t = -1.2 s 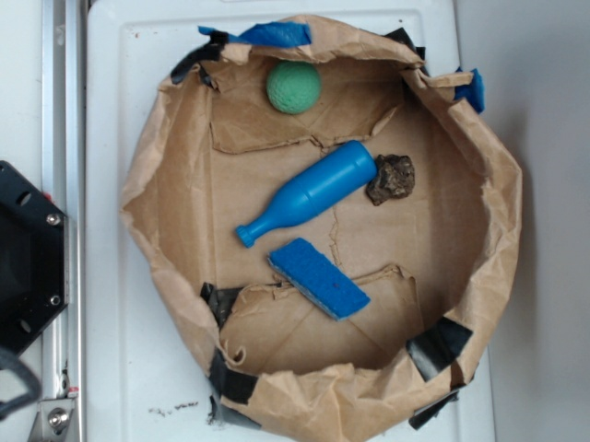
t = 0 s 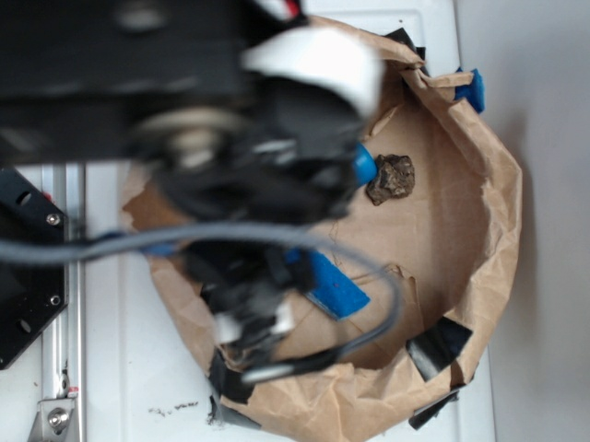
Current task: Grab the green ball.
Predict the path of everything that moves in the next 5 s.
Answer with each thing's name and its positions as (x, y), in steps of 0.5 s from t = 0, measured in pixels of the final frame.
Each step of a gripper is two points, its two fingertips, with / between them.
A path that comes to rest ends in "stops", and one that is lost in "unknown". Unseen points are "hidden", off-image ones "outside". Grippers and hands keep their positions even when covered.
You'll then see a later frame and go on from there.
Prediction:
black robot gripper: (221, 184)/(238, 267) (237, 176)/(262, 256) (254, 167)/(287, 246) (255, 161)/(305, 222) (247, 157)/(318, 189) (260, 159)/(337, 184) (272, 177)/(350, 180) (272, 196)/(350, 177) (270, 196)/(348, 174) (263, 173)/(341, 152) (256, 138)/(333, 118)

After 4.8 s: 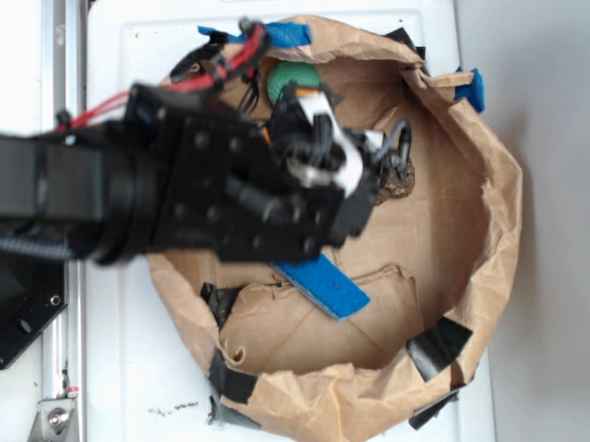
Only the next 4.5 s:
green ball: (293, 87) hidden hidden hidden hidden hidden hidden (304, 148) hidden (297, 232)
blue plastic bottle: hidden (312, 191) (312, 191) (312, 191) (312, 191) (312, 191) hidden hidden (313, 215) (313, 215)
blue sponge: (318, 278) (318, 278) (318, 278) (318, 278) (318, 278) (318, 278) (319, 277) (319, 279) (317, 294) (317, 294)
black robot gripper: (258, 152)/(336, 132) (254, 116)/(329, 98) (254, 109)/(328, 92) (258, 103)/(329, 90) (267, 99)/(332, 90) (277, 101)/(328, 96) (278, 129)/(329, 126) (273, 160)/(318, 167) (242, 198)/(258, 254) (287, 204)/(302, 261)

